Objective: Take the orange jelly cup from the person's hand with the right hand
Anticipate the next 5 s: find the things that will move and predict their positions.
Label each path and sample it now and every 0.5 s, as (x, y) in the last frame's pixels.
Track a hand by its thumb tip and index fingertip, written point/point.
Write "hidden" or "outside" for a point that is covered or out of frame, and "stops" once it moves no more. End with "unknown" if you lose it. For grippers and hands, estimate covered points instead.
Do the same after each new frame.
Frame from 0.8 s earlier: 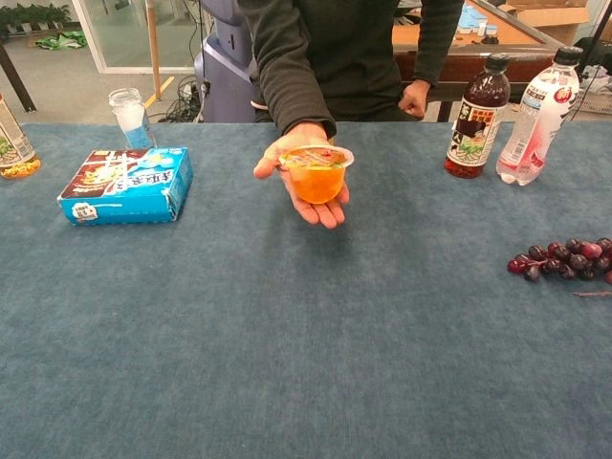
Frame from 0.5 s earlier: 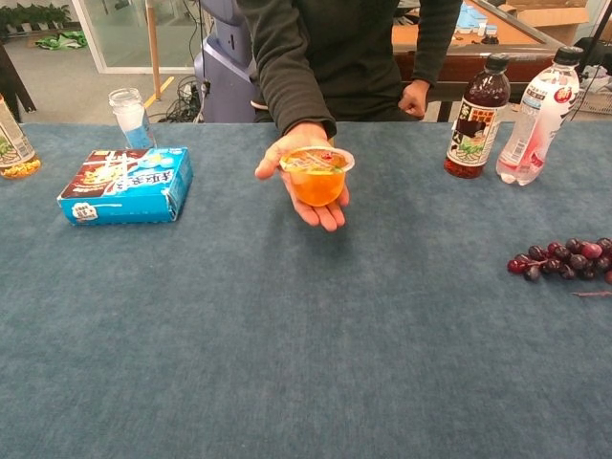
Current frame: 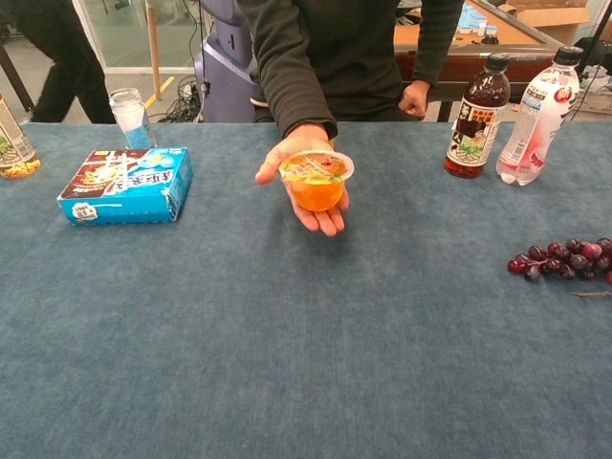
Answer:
orange jelly cup: (317, 179) (317, 177) (319, 178) (319, 177) (319, 178) (318, 179) (323, 164) (385, 153) (432, 189) (429, 210) (432, 228)
robot right hand: outside (501, 194)/(439, 79) (413, 187)/(357, 92) (354, 193)/(310, 112) (323, 199)/(288, 129) (306, 193)/(279, 146) (307, 176)/(284, 140) (374, 166)/(347, 130) (423, 204)/(395, 169) (425, 224)/(387, 165) (476, 180)/(437, 104)
human hand (open palm) on the left: (258, 181)/(315, 229) (258, 179)/(315, 226) (260, 179)/(316, 226) (260, 180)/(317, 226) (259, 180)/(316, 225) (257, 181)/(314, 225) (257, 176)/(317, 213) (258, 176)/(317, 207) (259, 177)/(317, 205) (261, 176)/(315, 201) (263, 175)/(315, 199)

